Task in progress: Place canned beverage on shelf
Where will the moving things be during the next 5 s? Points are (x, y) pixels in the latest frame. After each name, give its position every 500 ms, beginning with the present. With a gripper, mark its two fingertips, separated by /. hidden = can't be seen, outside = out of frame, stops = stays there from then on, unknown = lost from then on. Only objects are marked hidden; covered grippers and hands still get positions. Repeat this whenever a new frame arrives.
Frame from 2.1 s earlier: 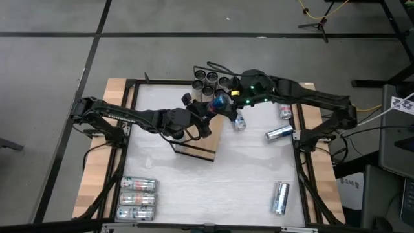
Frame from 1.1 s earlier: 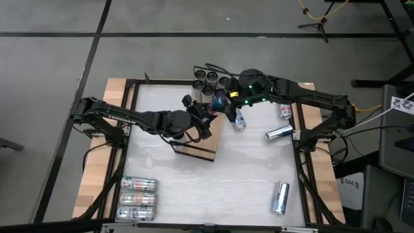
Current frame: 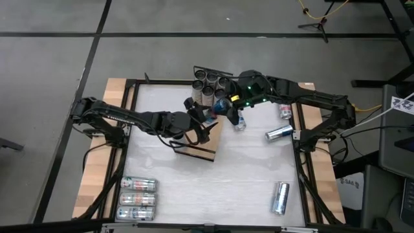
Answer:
silver and blue beverage can: (215, 111) (213, 116) (209, 122) (211, 124) stops
robot's left gripper: (211, 107)/(217, 122) (190, 106)/(195, 121) (179, 108)/(185, 123) (179, 108)/(185, 123) (179, 108)/(185, 123) (179, 108)/(185, 123) (179, 108)/(185, 123) (179, 108)/(185, 123) (179, 108)/(185, 123) (179, 108)/(185, 123) (184, 106)/(190, 121)
robot's right gripper: (216, 112)/(218, 104) (212, 118)/(213, 109) (208, 126)/(208, 117) (211, 128)/(211, 119) (211, 129)/(211, 119) (211, 129)/(211, 119) (211, 129)/(211, 119) (211, 129)/(210, 118) (211, 130)/(210, 117) (212, 130)/(211, 117) (218, 126)/(217, 112)

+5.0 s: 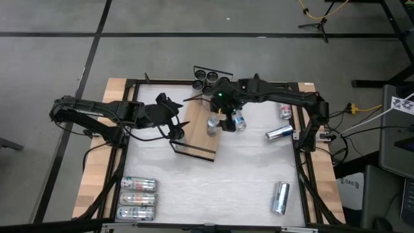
robot's left gripper: (183, 106)/(190, 121) (200, 114)/(201, 128) (203, 112)/(204, 119) (206, 113)/(207, 117) (207, 114)/(208, 118) (206, 115)/(207, 119) (204, 117)/(205, 121) (205, 120)/(205, 124) (205, 123)/(205, 127) (202, 116)/(203, 119) (203, 115)/(204, 119)
robot's right gripper: (217, 126)/(216, 112) (229, 137)/(229, 122) (229, 141)/(230, 126) (222, 144)/(223, 129) (218, 143)/(218, 129) (216, 140)/(217, 126) (216, 137)/(218, 123) (216, 137)/(218, 122) (216, 137)/(217, 123) (218, 137)/(220, 123) (228, 134)/(229, 118)

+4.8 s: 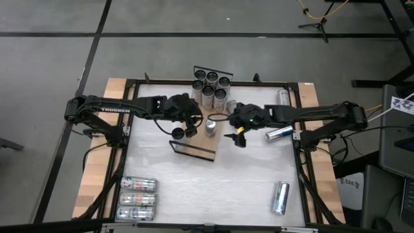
robot's left gripper: (202, 115)/(203, 118) (205, 111)/(207, 119) (211, 104)/(216, 115) (212, 105)/(216, 117) (215, 113)/(217, 126) (212, 113)/(215, 126) (212, 114)/(215, 126) (209, 115)/(212, 127) (209, 117)/(212, 129) (210, 119)/(213, 131) (210, 120)/(212, 128)

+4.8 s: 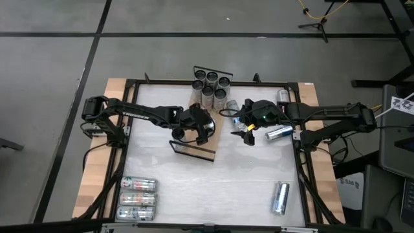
silver and blue beverage can: (208, 127) (197, 122) (186, 116) (191, 117) (193, 113) (191, 111) (188, 110) (188, 112) stops
silver can with dark lid: (180, 139) (180, 139) (180, 139) (179, 139) (178, 138) (178, 138) (178, 138) (178, 138) (166, 139) (152, 141) (144, 146)
robot's left gripper: (211, 120)/(213, 129) (203, 115)/(206, 123) (188, 110)/(191, 119) (191, 109)/(193, 117) (192, 108)/(195, 115) (188, 105)/(191, 112) (186, 103)/(190, 110) (187, 104)/(190, 111) (189, 107)/(193, 115) stops

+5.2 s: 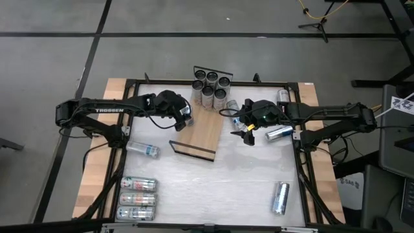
silver can with dark lid: (143, 150) (140, 158) stops
robot's left gripper: (187, 108)/(191, 116) (187, 108)/(191, 116) (187, 107)/(192, 118) (190, 100)/(194, 111) (190, 94)/(195, 105) (191, 96)/(196, 108) (193, 101)/(197, 113) stops
robot's right gripper: (231, 132)/(232, 117) (231, 132)/(232, 117) (231, 132)/(232, 117) (231, 132)/(232, 117) (231, 133)/(232, 118) (251, 138)/(251, 123) (271, 144)/(271, 130) (276, 143)/(277, 129) (275, 143)/(275, 129) (274, 144)/(274, 132) (273, 143)/(272, 132)

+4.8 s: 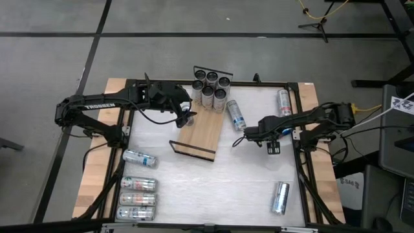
silver and blue beverage can: (278, 133) (272, 134) (265, 135) (255, 134) (229, 127) (214, 121) (208, 126) (206, 125) stops
robot's left gripper: (193, 101)/(197, 113) (193, 101)/(197, 113) (193, 101)/(197, 113) (193, 101)/(197, 113) (188, 97)/(191, 110) (185, 98)/(188, 112) (186, 99)/(189, 113) (191, 106)/(192, 120) (195, 107)/(196, 121) (200, 111)/(201, 124) (203, 112)/(205, 126)
robot's right gripper: (274, 143)/(273, 133) (270, 145)/(269, 134) (267, 145)/(266, 136) (248, 143)/(247, 133) (219, 132)/(220, 122) (206, 124)/(208, 113) (202, 127)/(204, 117) (200, 125)/(203, 117) (200, 125)/(203, 117) (200, 127)/(203, 116) (201, 127)/(205, 114)

